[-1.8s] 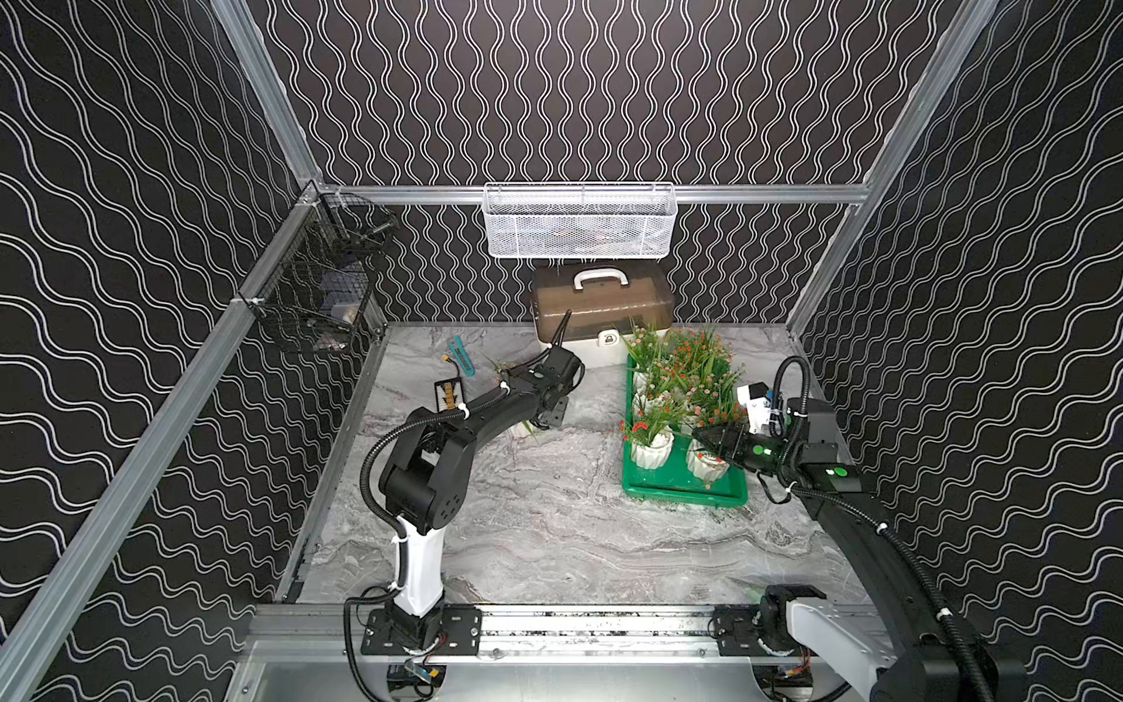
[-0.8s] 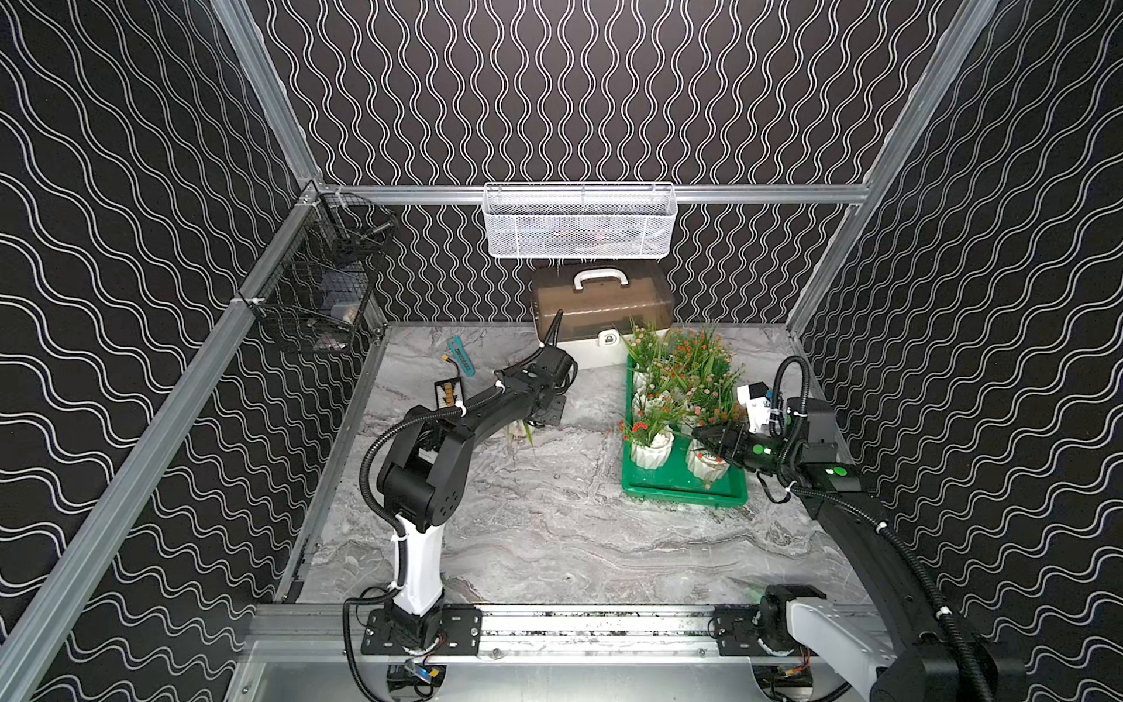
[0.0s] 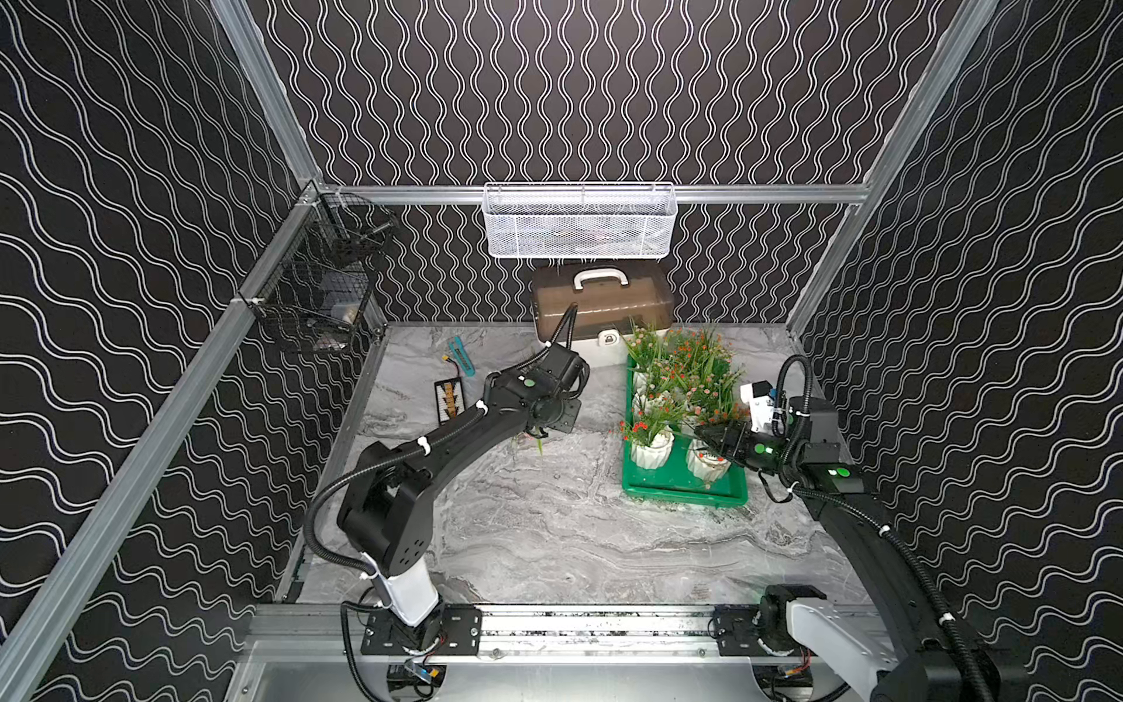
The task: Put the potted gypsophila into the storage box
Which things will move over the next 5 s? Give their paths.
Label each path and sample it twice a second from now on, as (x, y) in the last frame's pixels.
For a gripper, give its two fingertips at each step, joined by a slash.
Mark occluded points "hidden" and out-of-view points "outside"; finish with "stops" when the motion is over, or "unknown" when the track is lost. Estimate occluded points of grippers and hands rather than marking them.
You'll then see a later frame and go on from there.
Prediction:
potted gypsophila in white pot: (539, 412) (586, 449) (621, 476) (640, 477) (655, 472) (666, 465) stops
robot's left gripper: (557, 411)/(561, 412) (617, 446)/(621, 450) (662, 482)/(665, 486) (682, 490)/(685, 495) (695, 479)/(698, 484) (695, 474)/(697, 478) (692, 475)/(694, 479) (689, 476)/(691, 480) stops
robot's right gripper: (696, 429)/(704, 434) (716, 424)/(725, 430) (731, 434)/(743, 443) (736, 435)/(749, 444) (740, 434)/(753, 443) stops

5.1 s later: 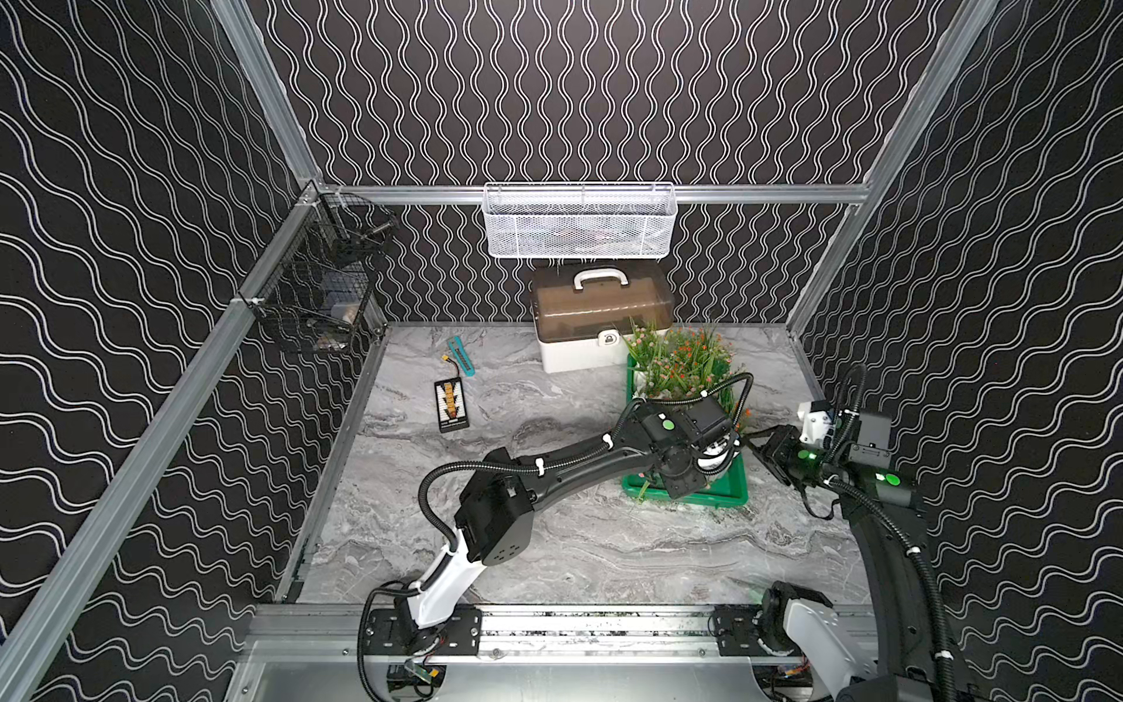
robot's left gripper: (682, 474)/(684, 478) (683, 479)/(685, 483) (688, 484)/(690, 488) (686, 477)/(688, 481) (681, 481)/(683, 485) (680, 484)/(681, 488) (673, 479)/(678, 492) (668, 467)/(675, 484) (668, 464)/(677, 484) (627, 450)/(642, 473) (581, 435)/(607, 462)

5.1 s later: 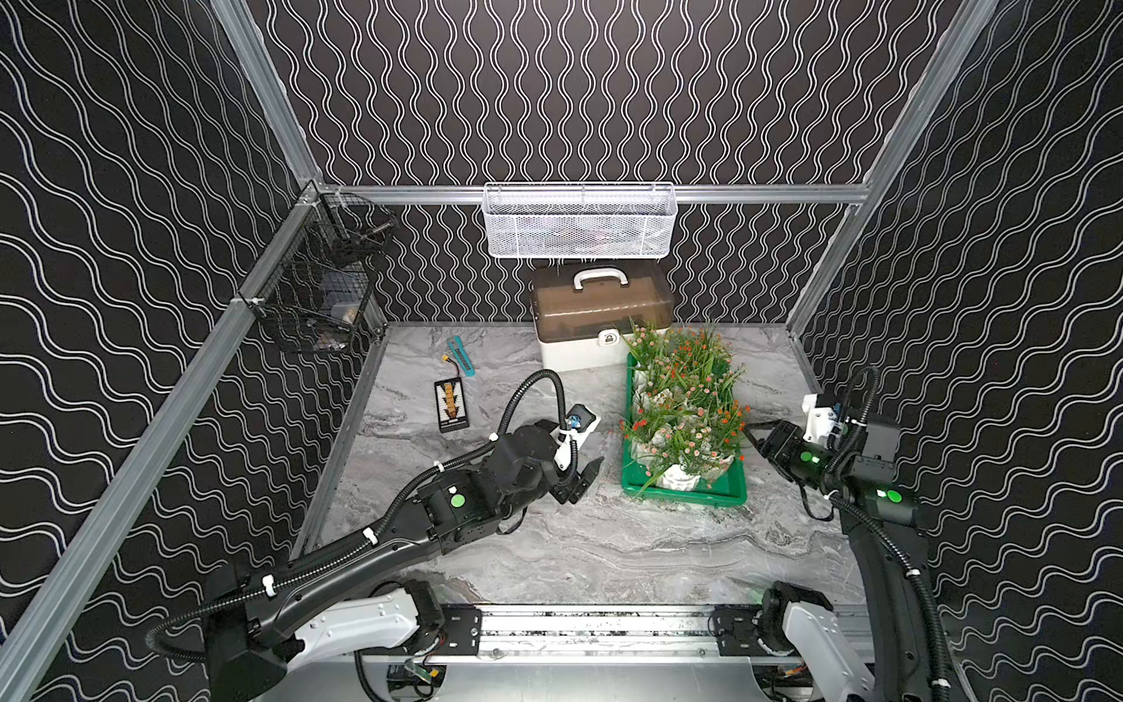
robot's left gripper: (570, 429)/(601, 459) (504, 394)/(552, 413) (440, 395)/(489, 397) (429, 412)/(475, 413) (438, 420)/(482, 421) (444, 421)/(487, 423) stops
robot's right gripper: (745, 427)/(758, 441) (748, 389)/(776, 411) (775, 377)/(812, 399) (791, 405)/(824, 433) (772, 416)/(805, 439) (748, 419)/(782, 437) (739, 416)/(775, 430) (735, 408)/(772, 421) stops

